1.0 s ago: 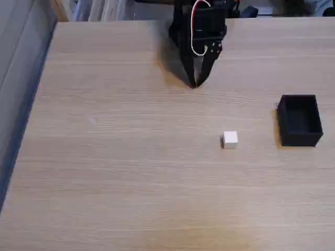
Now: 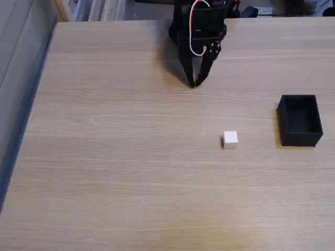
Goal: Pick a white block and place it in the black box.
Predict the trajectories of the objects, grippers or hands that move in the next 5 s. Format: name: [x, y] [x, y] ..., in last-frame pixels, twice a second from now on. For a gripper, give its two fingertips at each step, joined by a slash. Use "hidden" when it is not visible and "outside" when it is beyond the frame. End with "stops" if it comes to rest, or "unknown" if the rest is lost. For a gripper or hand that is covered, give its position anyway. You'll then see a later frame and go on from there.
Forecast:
white block: [230, 140] [230, 140] [230, 140] [230, 140] [230, 140] [230, 140] [230, 140] [230, 140] [230, 140] [230, 140] [225, 133]
gripper: [195, 85]/[195, 85] [195, 85]/[195, 85] [194, 85]/[194, 85] [197, 80]/[200, 80] [203, 84]/[226, 83] [213, 98]/[239, 97] [222, 116]/[248, 115] [224, 133]/[250, 133] [219, 140]/[245, 142] [219, 145]/[239, 145] [218, 138]/[227, 138]

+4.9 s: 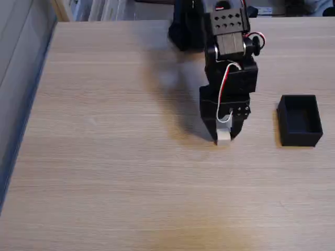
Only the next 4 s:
white block: [224, 138] [233, 117] [283, 91] [314, 92] [301, 126] stops
gripper: [218, 140]/[227, 140] [227, 122]/[236, 121] [281, 92]/[289, 88] [309, 98]/[317, 94] [306, 109]/[321, 102] [275, 100]/[275, 100] [206, 96]/[206, 96] [194, 87]/[194, 87] [196, 85]/[196, 85]

